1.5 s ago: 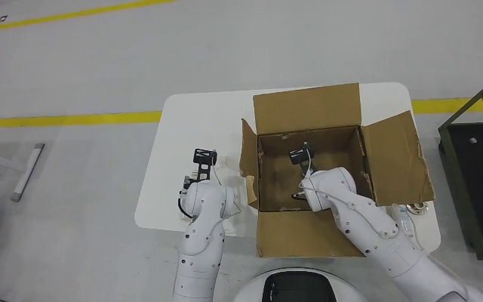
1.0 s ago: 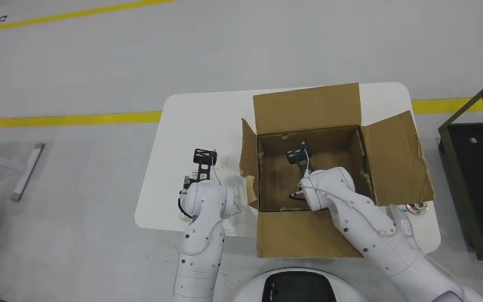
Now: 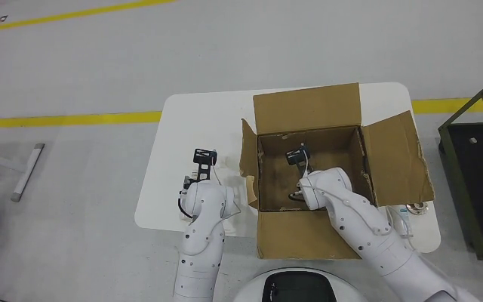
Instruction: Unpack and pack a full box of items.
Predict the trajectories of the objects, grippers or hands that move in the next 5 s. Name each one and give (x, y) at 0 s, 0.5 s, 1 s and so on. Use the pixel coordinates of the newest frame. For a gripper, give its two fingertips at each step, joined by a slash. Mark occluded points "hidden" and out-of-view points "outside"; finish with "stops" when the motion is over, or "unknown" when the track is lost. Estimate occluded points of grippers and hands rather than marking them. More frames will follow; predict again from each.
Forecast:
green-handled adjustable wrench: hidden hidden (306, 171) (309, 166) (312, 157) (351, 155) (441, 165) hidden hidden hidden hidden
robot's right gripper: (301, 186)/(317, 181) (305, 187)/(315, 184) (308, 180)/(309, 180) (300, 161)/(301, 161) (309, 156)/(309, 156) (361, 110)/(360, 110) outside (429, 159)/(430, 159) (407, 162)/(408, 162) (395, 161)/(417, 159) (443, 128)/(444, 128)

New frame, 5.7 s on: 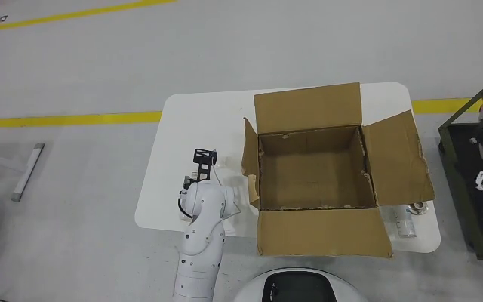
clear plastic water bottle: (192, 198) (192, 198) (192, 198) (192, 198) (192, 198) (192, 198) (192, 198) (192, 198) (192, 197) (191, 185) (186, 161)
robot's left gripper: (182, 183)/(222, 190) (182, 183)/(222, 190) (175, 182)/(217, 186) (147, 183)/(193, 184) (165, 184)/(207, 177) (171, 184)/(211, 179) (171, 196)/(209, 197) (173, 201)/(210, 202) (177, 203)/(208, 204) (185, 195)/(202, 194) (184, 168)/(201, 164)
robot's right gripper: outside (457, 102)/(458, 102) (457, 102)/(458, 101) (457, 102)/(458, 101) (457, 102)/(458, 101) (457, 102)/(458, 101) (457, 102)/(458, 101) (457, 102)/(458, 101) (457, 102)/(458, 101) (456, 102)/(473, 100) (412, 137)/(446, 135)

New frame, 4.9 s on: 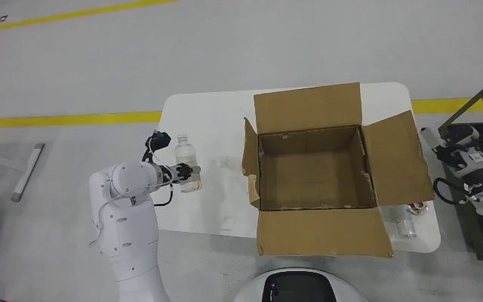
open cardboard box: (318, 169) (299, 172) (281, 175) (273, 175) stops
clear plastic water bottle: (187, 165) (182, 144) (176, 124) (193, 125) (220, 139) (230, 147) (239, 155) (253, 158) (268, 161) (271, 167) (270, 171)
robot's left gripper: (184, 174)/(200, 170) (181, 150)/(197, 144) (171, 134)/(186, 127) (203, 132)/(218, 128) (218, 152)/(233, 150) (200, 158)/(216, 153) (237, 167)/(253, 164) (246, 173)/(262, 170) (266, 175)/(286, 175) (263, 176)/(284, 175) (261, 182)/(282, 180)
robot's right gripper: (420, 131)/(456, 130) (388, 144)/(401, 144) (361, 152)/(361, 152) (360, 152)/(360, 152) (359, 146)/(380, 150) (377, 136)/(416, 139) (394, 133)/(440, 137) (402, 135)/(450, 140) (399, 134)/(447, 137) (405, 134)/(454, 139) (404, 133)/(453, 137)

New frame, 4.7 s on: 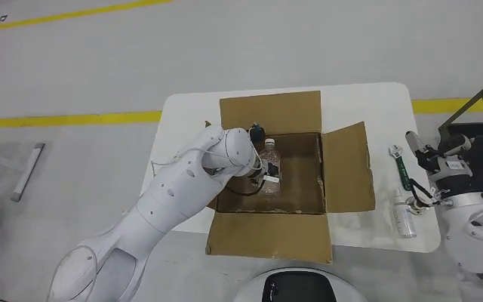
clear plastic water bottle: (269, 170) (270, 172) (263, 177) (261, 180) (259, 182) stops
robot's left gripper: (260, 179)/(281, 178) (261, 182)/(282, 180) (254, 186)/(274, 186) (250, 188)/(270, 189) (241, 184)/(279, 184) (247, 160)/(293, 159) (221, 153)/(268, 148) (220, 155)/(267, 149) (201, 149)/(247, 144) (192, 144)/(238, 138) (171, 125)/(223, 124)
robot's right gripper: (404, 134)/(452, 138) (404, 134)/(453, 138) (406, 136)/(455, 139) (414, 135)/(466, 138) (412, 140)/(472, 135) (412, 140)/(472, 135) (403, 140)/(461, 134) (394, 141)/(451, 134) (394, 142)/(450, 136) (393, 144)/(450, 136) (386, 142)/(443, 131)

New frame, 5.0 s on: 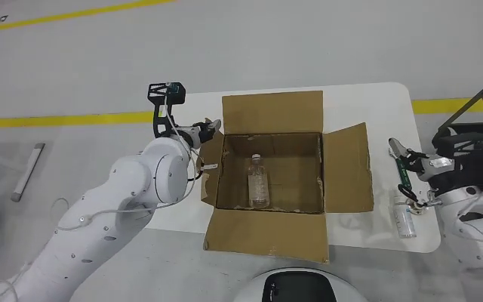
small white spray bottle: (403, 215) (403, 215) (403, 215) (403, 215) (403, 215) (403, 215) (402, 215) (401, 214) (398, 213) (395, 214) (396, 207)
robot's right gripper: (386, 142)/(443, 131) (388, 174)/(446, 151) (393, 178)/(452, 155) (397, 188)/(455, 172) (385, 202)/(437, 183) (386, 211)/(438, 193) (385, 224)/(433, 210) (390, 224)/(414, 216) (387, 222)/(412, 215) (384, 222)/(407, 215) (389, 218)/(400, 215)

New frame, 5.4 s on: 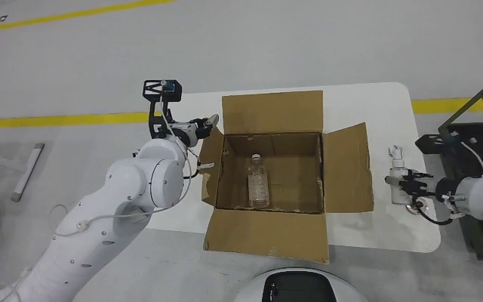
clear plastic water bottle: (258, 183) (258, 183) (258, 183) (258, 183) (258, 183) (258, 183) (258, 183) (251, 182) stops
small white spray bottle: (399, 178) (369, 166) (344, 168) (318, 171) (292, 176) (278, 183) (273, 184) (265, 183) (263, 186) (279, 186) (266, 186)
robot's left gripper: (168, 118)/(221, 119) (145, 120)/(199, 115) stops
robot's right gripper: (387, 180)/(396, 180) (357, 167)/(357, 166) (312, 169)/(316, 171) (304, 172)/(309, 173) (273, 178)/(282, 179) (270, 183)/(279, 184) (265, 185)/(275, 185) (255, 184)/(269, 184) (252, 183)/(268, 183) (298, 143)/(303, 144) (450, 133)/(451, 133)

